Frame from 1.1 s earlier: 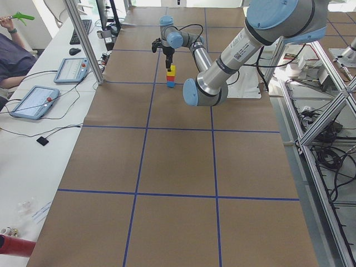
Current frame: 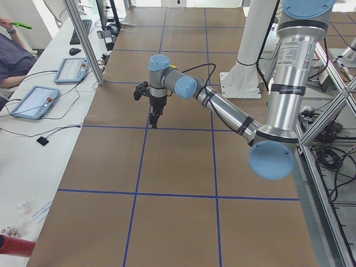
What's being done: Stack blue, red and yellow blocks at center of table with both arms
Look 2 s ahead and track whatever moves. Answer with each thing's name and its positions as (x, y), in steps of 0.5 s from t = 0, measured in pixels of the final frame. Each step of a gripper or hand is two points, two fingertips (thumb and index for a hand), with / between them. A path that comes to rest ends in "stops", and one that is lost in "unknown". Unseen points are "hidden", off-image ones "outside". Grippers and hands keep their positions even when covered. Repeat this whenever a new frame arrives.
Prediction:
human hand on the left: (9, 21)/(13, 23) (9, 20)/(12, 22) (9, 19)/(13, 21) (16, 22)/(19, 25) (23, 26)/(26, 29)
robot's left gripper: (155, 124)/(161, 112) (153, 178)/(158, 161) (156, 192)/(160, 173) stops

